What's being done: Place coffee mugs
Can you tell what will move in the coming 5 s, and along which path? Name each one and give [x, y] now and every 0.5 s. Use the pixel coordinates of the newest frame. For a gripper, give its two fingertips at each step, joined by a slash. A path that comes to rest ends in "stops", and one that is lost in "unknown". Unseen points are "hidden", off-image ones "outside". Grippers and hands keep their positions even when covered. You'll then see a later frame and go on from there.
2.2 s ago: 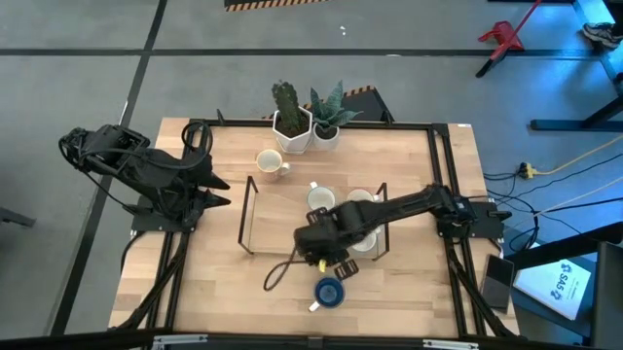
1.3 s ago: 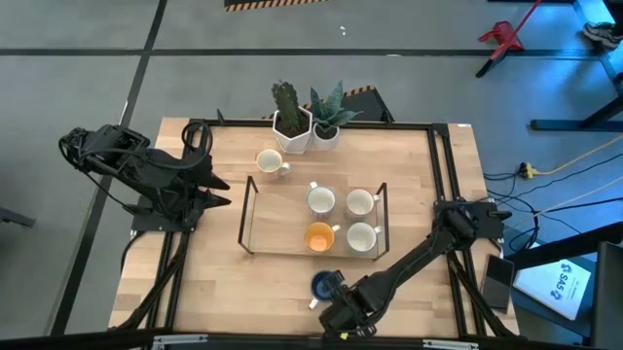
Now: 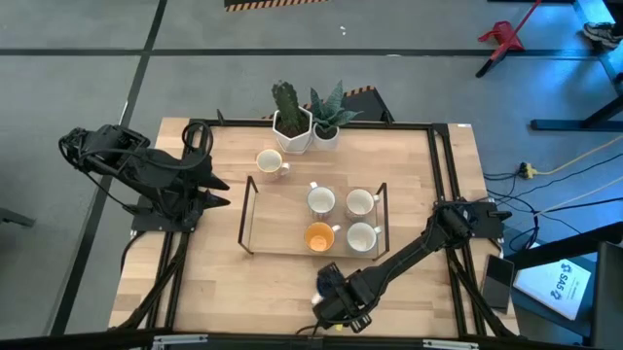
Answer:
white mug with blue interior: [328, 285] [290, 293] [277, 242] [274, 224] [277, 227] stops
robot's right gripper: [336, 300]/[336, 299] [303, 307]/[303, 307] [275, 236]/[275, 236] [282, 242]/[282, 242] [288, 242]/[288, 242] [288, 244]/[288, 244] [288, 247]/[288, 247] [289, 248]/[287, 246] [284, 245]/[283, 243] stops

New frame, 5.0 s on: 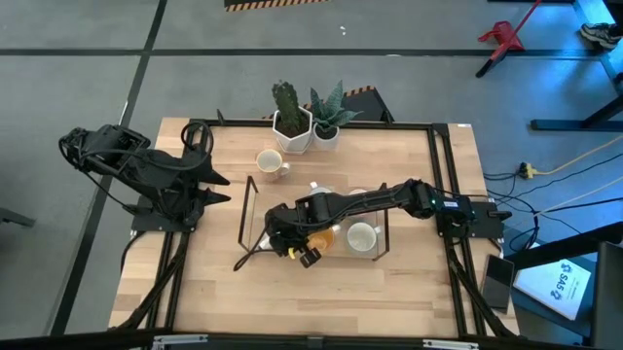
white mug with cream interior: [272, 164] [272, 164] [272, 164] [272, 164] [272, 164] hidden hidden hidden [273, 161] [275, 168] [277, 177]
robot's left gripper: [229, 185]/[230, 199] [229, 185]/[230, 199] [229, 185]/[230, 199] [229, 185]/[230, 199] [229, 185]/[230, 199] [229, 184]/[229, 198] [222, 179]/[222, 194] [218, 166]/[219, 180] stops
robot's right gripper: [285, 245]/[283, 243] [286, 246]/[284, 243] [286, 243]/[283, 237] [286, 241]/[282, 235] [284, 241]/[280, 235] [267, 203]/[264, 195] [268, 168]/[266, 162] [273, 176]/[270, 170] [269, 169]/[267, 163] [278, 175]/[276, 169] [280, 168]/[280, 168]

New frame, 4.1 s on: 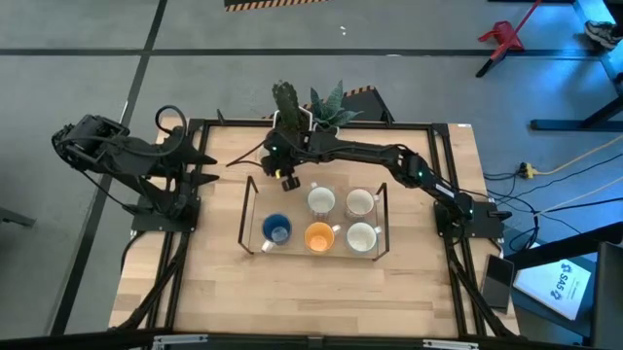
white mug with cream interior: [273, 161] [275, 170] [278, 178] [280, 187] [282, 193] stops
robot's right gripper: [271, 170]/[269, 163] [278, 173]/[277, 168] [280, 165]/[280, 165] [287, 199]/[287, 199] [288, 200]/[288, 200] [290, 206]/[290, 206] [290, 207]/[290, 207] [289, 209]/[285, 204] [281, 207]/[276, 201] [278, 206]/[273, 200] [273, 187]/[269, 180]

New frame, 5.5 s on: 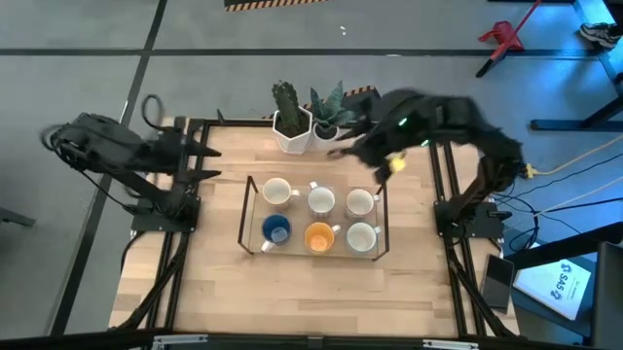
robot's left gripper: [221, 155]/[221, 171] [182, 148]/[178, 163] [199, 172]/[195, 184] [220, 193]/[216, 205] [244, 219]/[238, 229] stops
robot's right gripper: [338, 148]/[335, 139] [371, 135]/[371, 125] [391, 163]/[393, 155] [397, 176]/[398, 169] [394, 177]/[396, 170] stops

